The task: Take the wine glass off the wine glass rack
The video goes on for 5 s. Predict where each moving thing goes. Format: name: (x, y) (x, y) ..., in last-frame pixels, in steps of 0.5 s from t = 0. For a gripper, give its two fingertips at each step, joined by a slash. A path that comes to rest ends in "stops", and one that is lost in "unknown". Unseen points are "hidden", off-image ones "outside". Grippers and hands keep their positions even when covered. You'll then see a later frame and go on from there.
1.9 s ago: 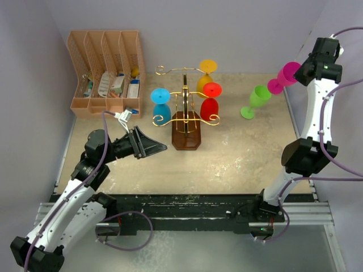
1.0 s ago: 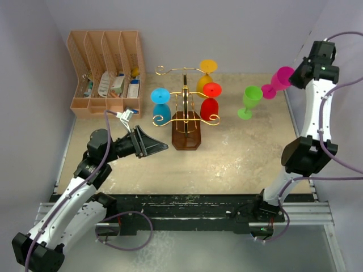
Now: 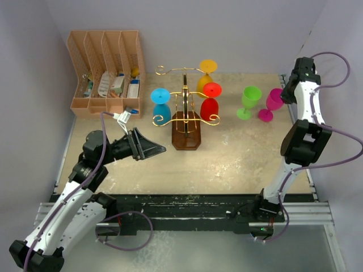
robot's left gripper: (161, 149)/(165, 148) (160, 148)/(164, 148) (155, 146)/(160, 146) (149, 144)/(155, 144) (147, 146)/(154, 145) (147, 146)/(153, 146) (147, 146)/(153, 146) (147, 147)/(154, 146) stops
robot's right gripper: (286, 103)/(286, 103) (281, 100)/(288, 104) (262, 54)/(273, 58) (225, 82)/(230, 85) (220, 82)/(223, 85) (219, 85)/(222, 87) (217, 90)/(218, 90) (217, 88)/(217, 88) (218, 91)/(218, 91) (221, 93)/(221, 93) (222, 95)/(222, 95)

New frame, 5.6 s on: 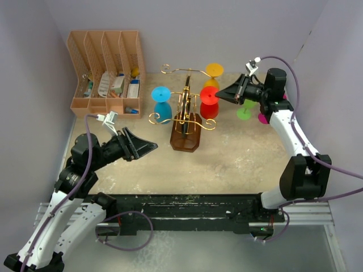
red wine glass: (209, 105) (205, 89) (202, 70) (201, 66) (201, 95) (198, 100) (187, 99) (180, 104) (175, 109) (174, 118) (172, 128)
robot's left gripper: (151, 146)/(157, 144) (151, 146)/(157, 144) (151, 145)/(157, 143) (153, 137)/(156, 133) (153, 135)/(154, 130) (153, 132)/(153, 126) (157, 134)/(156, 126) (158, 134)/(157, 127) (159, 133)/(159, 133) (162, 135)/(162, 135) (164, 141)/(164, 141)
robot's right gripper: (216, 94)/(216, 94) (212, 84)/(212, 84) (214, 64)/(214, 64) (215, 82)/(215, 82) (191, 122)/(191, 122) (185, 132)/(185, 132) (173, 133)/(173, 133) (164, 138)/(164, 138) (162, 141)/(162, 141) (165, 148)/(172, 135) (189, 128)/(205, 111)

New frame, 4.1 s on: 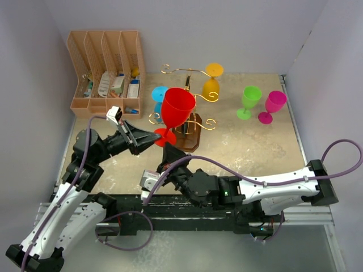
red wine glass: (176, 111) (174, 121) (172, 131) (175, 135) (178, 136) (179, 135) (181, 130) (212, 105) (251, 78) (251, 95) (250, 106)
robot's left gripper: (160, 135)/(160, 135) (163, 135)/(163, 135) (163, 142)/(163, 142) (161, 144)/(161, 144) (163, 146)/(163, 146) (163, 145)/(163, 145) (164, 141)/(164, 138) (162, 138)/(163, 135) (160, 139)/(163, 137) stops
robot's right gripper: (164, 144)/(164, 143) (174, 145)/(184, 130) (191, 108)/(209, 94) (184, 92)/(196, 84) (194, 118)/(202, 110) (188, 127)/(193, 121) (192, 120)/(192, 120) (240, 88)/(240, 88) (270, 72)/(270, 72) (266, 103)/(266, 103) (260, 111)/(260, 111)

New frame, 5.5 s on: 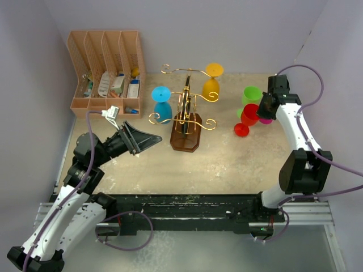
robot's left gripper: (158, 139)/(161, 137) (158, 140)/(162, 138) (158, 140)/(162, 138) (156, 140)/(160, 137) (152, 138)/(157, 135) (149, 139)/(154, 137) stops
robot's right gripper: (261, 117)/(261, 117) (263, 116)/(264, 116) (261, 111)/(270, 115) (226, 71)/(235, 72) (180, 80)/(185, 80) (169, 81)/(173, 81) (168, 87)/(171, 87) (164, 87)/(168, 87) (164, 87)/(169, 86) (164, 88)/(167, 88) (164, 90)/(164, 90)

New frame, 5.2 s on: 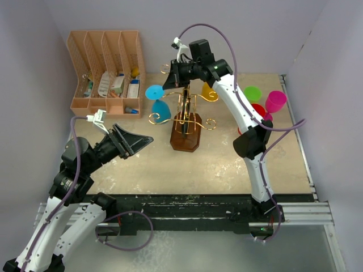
robot's left gripper: (147, 140)/(152, 138) (147, 140)/(152, 138) (148, 140)/(152, 137) (148, 140)/(153, 137) (145, 137)/(152, 134) (136, 124)/(145, 121) (138, 109)/(143, 102) (149, 102)/(151, 97) (154, 101)/(155, 97) (156, 98)/(156, 97) (157, 98)/(157, 98)
robot's right gripper: (163, 88)/(163, 88) (161, 88)/(162, 88) (160, 89)/(161, 89) (159, 90)/(161, 90) (161, 85)/(166, 85) (168, 78)/(172, 78) (199, 87)/(203, 86) (209, 100)/(213, 99) (212, 101)/(216, 100) stops

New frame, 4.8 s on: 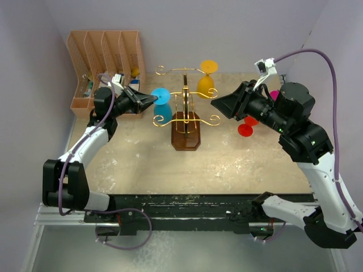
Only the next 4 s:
blue wine glass: (162, 108) (162, 110) (162, 110) (162, 110) (162, 110) (159, 113) (164, 105) (164, 84) (155, 72)
robot's left gripper: (157, 98)/(157, 98) (156, 100)/(156, 99) (156, 101)/(157, 97) (155, 102)/(156, 99) (156, 104)/(157, 101) (158, 101)/(158, 101) (159, 98)/(159, 98) (161, 88)/(161, 88) (155, 76)/(155, 76)

